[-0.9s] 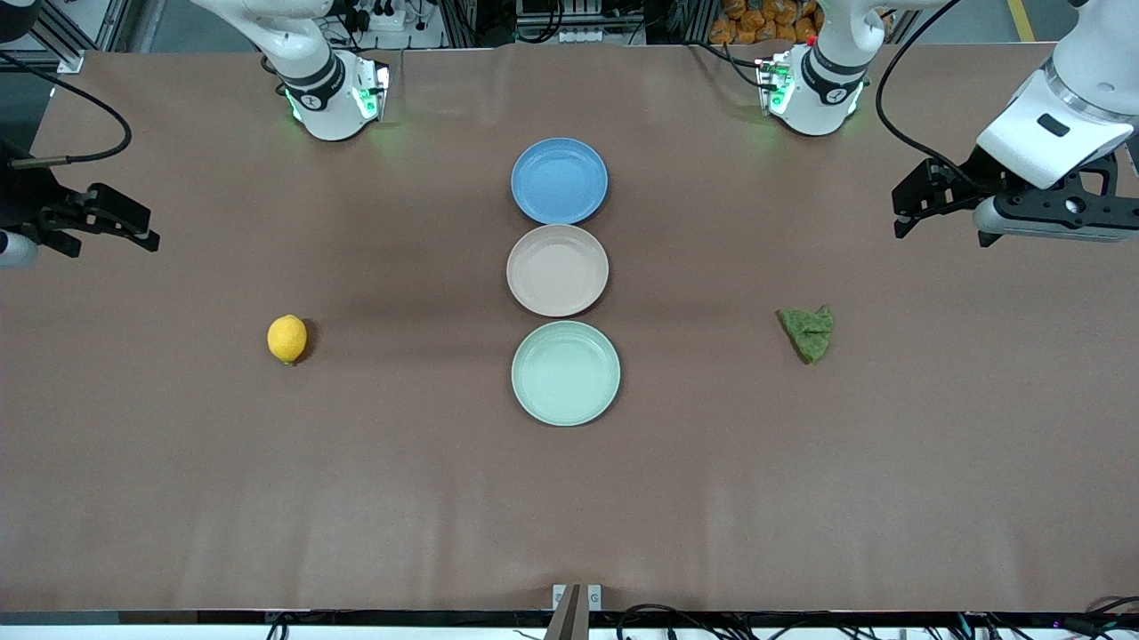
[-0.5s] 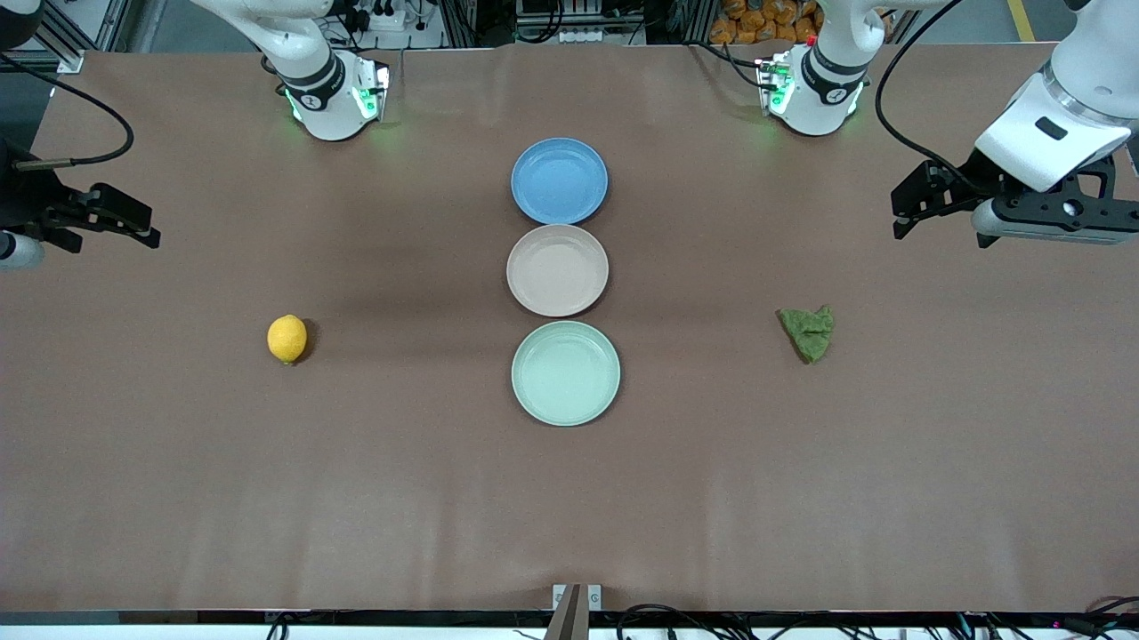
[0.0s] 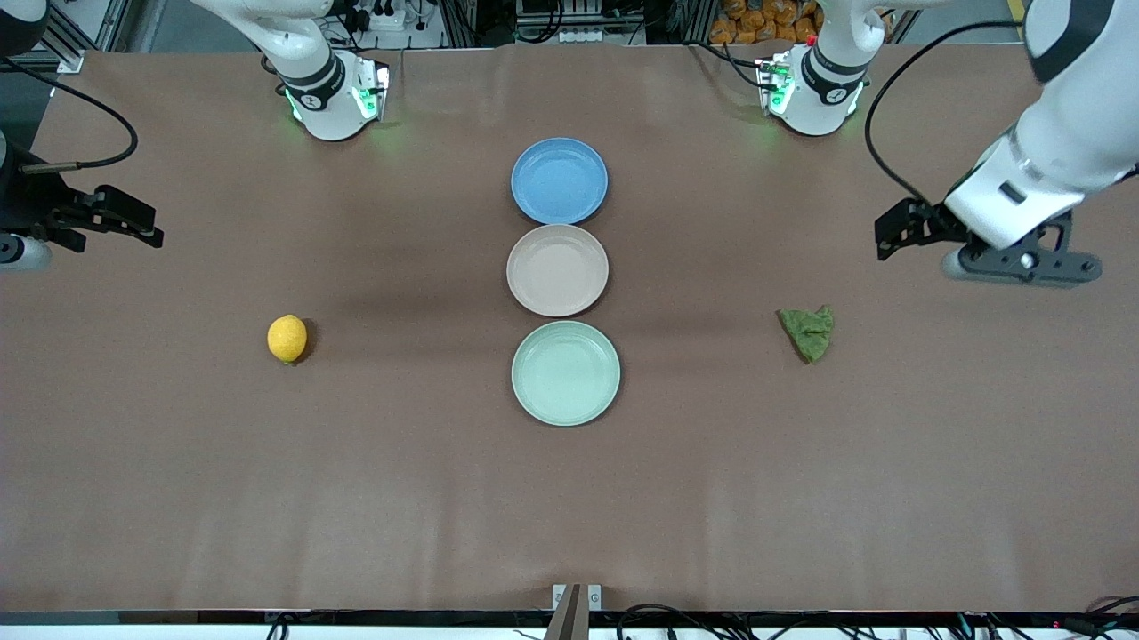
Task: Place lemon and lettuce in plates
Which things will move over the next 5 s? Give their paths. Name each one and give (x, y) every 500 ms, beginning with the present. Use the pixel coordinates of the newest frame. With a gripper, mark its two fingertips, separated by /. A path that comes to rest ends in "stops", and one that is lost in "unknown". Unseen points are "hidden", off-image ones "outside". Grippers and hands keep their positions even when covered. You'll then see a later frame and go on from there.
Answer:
yellow lemon: (287, 338) (287, 338) (287, 338) (287, 338) (287, 338) (287, 341) (287, 343) (292, 342) (342, 326) (415, 300) (473, 272)
green lettuce leaf: (808, 332) (808, 332) (808, 332) (808, 332) hidden hidden hidden hidden (771, 370) (730, 366) (648, 357)
robot's left gripper: (883, 255)/(955, 260) (846, 301)/(910, 307) (813, 319)/(868, 325) (794, 316)/(844, 321) (784, 320)/(831, 326) (784, 325)/(831, 331) (787, 330)/(816, 329) (793, 337)/(796, 337) (770, 365)/(773, 364) (712, 370)/(714, 369) (620, 354)/(622, 352)
robot's right gripper: (88, 245)/(159, 240) (105, 251)/(173, 247) (182, 287)/(239, 283) (239, 313)/(288, 311) (256, 326)/(301, 325) (259, 335)/(302, 335) (274, 340)/(306, 340) (278, 339)/(310, 341) (320, 325)/(352, 331) (403, 295)/(434, 305) (463, 265)/(492, 278)

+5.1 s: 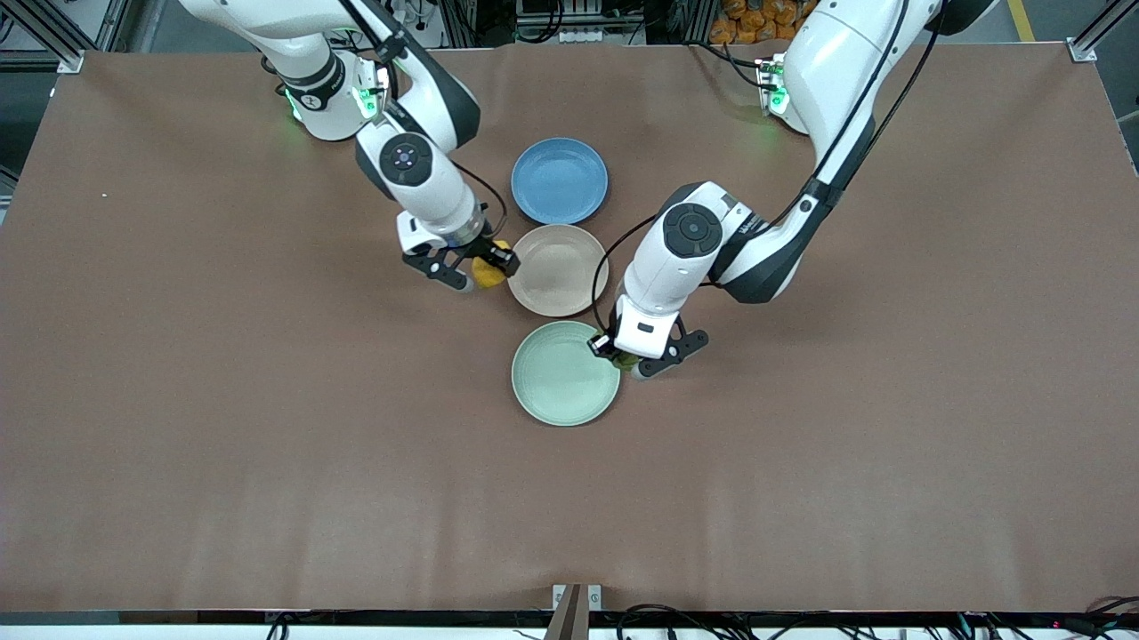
yellow lemon: (489, 265) (529, 256) (546, 260) (549, 266) stops
green lettuce leaf: (625, 354) (582, 353) (568, 361) (571, 380) (573, 391) stops
robot's left gripper: (609, 356)/(611, 355) (562, 358)/(564, 357) (554, 362)/(566, 358) (572, 383)/(612, 365) (646, 398)/(691, 379) (714, 388)/(765, 373) (798, 359)/(854, 346) (823, 309)/(881, 304) (840, 281)/(901, 279) (875, 270)/(944, 269) (907, 240)/(985, 241)
robot's right gripper: (481, 258)/(510, 272) (521, 248)/(548, 261) (538, 251)/(564, 265) (537, 261)/(564, 276) (498, 276)/(534, 299) (431, 266)/(475, 286) (308, 253)/(365, 264) (182, 248)/(248, 252) (96, 241)/(168, 240) (67, 232)/(143, 225) (65, 218)/(142, 208)

